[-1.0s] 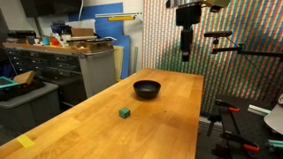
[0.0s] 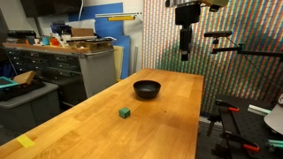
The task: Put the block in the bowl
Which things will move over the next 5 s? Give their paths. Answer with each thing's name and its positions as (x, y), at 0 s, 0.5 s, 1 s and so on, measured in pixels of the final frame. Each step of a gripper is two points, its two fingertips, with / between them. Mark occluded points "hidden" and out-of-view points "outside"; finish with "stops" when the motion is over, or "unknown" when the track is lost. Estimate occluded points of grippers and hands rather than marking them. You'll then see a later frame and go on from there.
green block: (125, 113) (125, 113) (125, 113) (125, 113) (125, 113) (125, 113) (124, 113) (123, 112) (124, 106) (134, 93) (144, 85)
gripper: (186, 53)/(185, 60) (179, 60)/(173, 67) (164, 73)/(153, 81) (146, 83)/(134, 92) (135, 93)/(123, 103) (129, 102)/(116, 112) (129, 108)/(117, 117) (125, 112)/(119, 117) (126, 105)/(120, 109) (136, 93)/(130, 96) (147, 84)/(141, 87)

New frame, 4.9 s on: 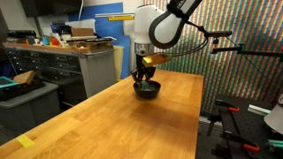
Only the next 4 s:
green block: (144, 85) (149, 83) (154, 82) (152, 85) (149, 89) stops
gripper: (146, 85)/(140, 88) (154, 80)/(148, 82) (156, 81)/(151, 82) (153, 86)/(148, 87) (152, 87)/(144, 89) (153, 84)/(141, 87) (153, 79)/(142, 83) (159, 70)/(149, 75) (162, 63)/(155, 69)

